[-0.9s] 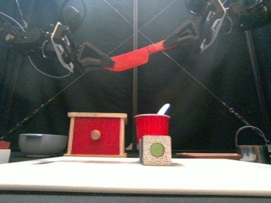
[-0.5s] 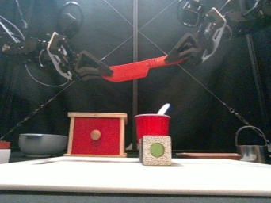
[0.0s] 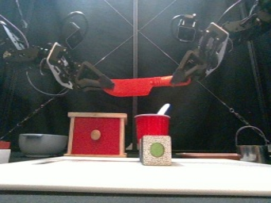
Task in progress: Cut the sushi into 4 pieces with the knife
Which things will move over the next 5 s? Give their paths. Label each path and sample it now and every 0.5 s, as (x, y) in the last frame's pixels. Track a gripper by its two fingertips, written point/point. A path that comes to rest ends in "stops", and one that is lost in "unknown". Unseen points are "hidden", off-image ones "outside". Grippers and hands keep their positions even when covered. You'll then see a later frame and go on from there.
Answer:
red plastic knife: (142, 86) (148, 96) (152, 106) (156, 117) (156, 122) (158, 125) (161, 126) (159, 143) (162, 143) (158, 123) (157, 114)
left gripper: (114, 86)/(112, 87) (117, 95)/(115, 96) (119, 107)/(117, 108) (122, 119)/(119, 119) (122, 125)/(119, 124) (123, 127)/(120, 127) (125, 128)/(122, 127) (121, 151)/(119, 149) (125, 146)/(122, 145) (122, 125)/(120, 125) (119, 115)/(117, 116)
right gripper: (171, 82)/(173, 84) (181, 95)/(181, 97) (187, 105)/(187, 107) (193, 115)/(192, 117) (194, 121)/(193, 122) (197, 125)/(195, 126) (200, 129)/(197, 129) (200, 142)/(198, 142) (203, 147)/(201, 147) (195, 126)/(194, 127) (199, 115)/(197, 117)

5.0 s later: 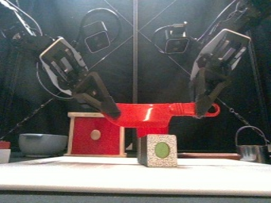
red plastic knife: (157, 114) (157, 121) (161, 125) (158, 133) (154, 140) (154, 139) (158, 126) (162, 116) (165, 121) (166, 132) (169, 147)
toy sushi piece: (152, 150) (152, 150) (154, 150) hidden hidden hidden hidden (143, 150) (143, 150) (143, 150) hidden
left gripper: (119, 115)/(117, 116) (119, 123)/(117, 123) (122, 126)/(119, 126) (120, 136)/(117, 136) (118, 147)/(116, 145) (118, 147)/(115, 145) (119, 132)/(117, 131) (122, 122)/(119, 122) (124, 124)/(122, 124) (121, 138)/(119, 137) (125, 152)/(122, 150)
right gripper: (199, 115)/(197, 117) (201, 121)/(199, 122) (206, 130)/(203, 131) (200, 135)/(198, 136) (194, 141)/(192, 141) (194, 138)/(192, 138) (202, 124)/(199, 125) (209, 114)/(206, 116) (212, 124)/(209, 126) (213, 134)/(210, 135) (220, 151)/(215, 151)

